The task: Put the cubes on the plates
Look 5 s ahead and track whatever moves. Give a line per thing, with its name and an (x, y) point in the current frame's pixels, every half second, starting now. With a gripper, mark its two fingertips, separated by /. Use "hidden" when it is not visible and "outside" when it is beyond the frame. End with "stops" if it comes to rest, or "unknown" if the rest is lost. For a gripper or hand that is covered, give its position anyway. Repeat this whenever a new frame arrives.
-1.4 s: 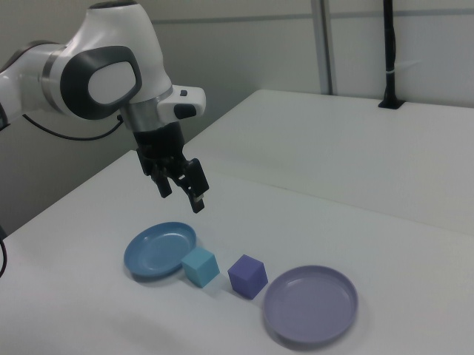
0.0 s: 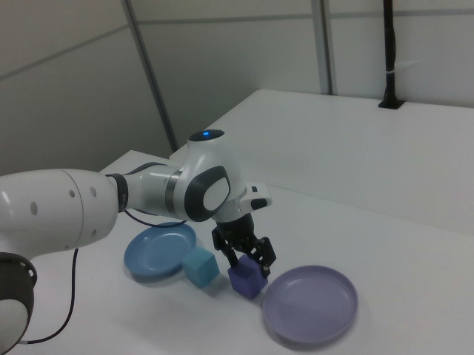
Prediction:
purple cube: (248, 277) (249, 270) (250, 264) (250, 257) (273, 274) (296, 291) (301, 294) stops
light blue cube: (201, 267) (201, 267) (201, 267) (201, 267) (201, 267) (201, 267) (201, 267) (202, 266) (203, 265) (195, 259) (179, 251)
gripper: (266, 276)/(237, 266) (266, 278)/(237, 269) (264, 280)/(237, 273) (260, 261)/(241, 255) (311, 293)/(291, 284) (305, 280)/(273, 268) (230, 257)/(200, 247) (211, 266)/(183, 256) (212, 270)/(192, 263) (198, 246)/(181, 242) (160, 238)/(145, 235)

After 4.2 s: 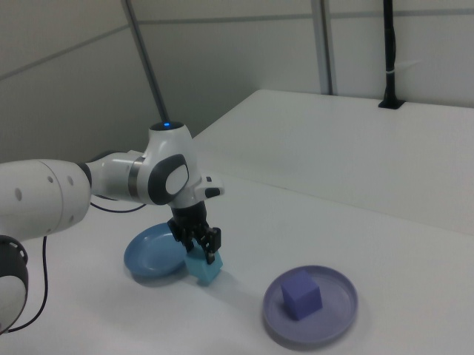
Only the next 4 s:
light blue cube: (204, 264) (188, 256) (172, 247) (165, 243) stops
gripper: (211, 263)/(194, 257) (171, 243)/(155, 239) (168, 239)/(153, 236) (168, 229)/(144, 224) (180, 205)/(156, 198) (190, 196)/(165, 185) (201, 194)/(173, 182) stops

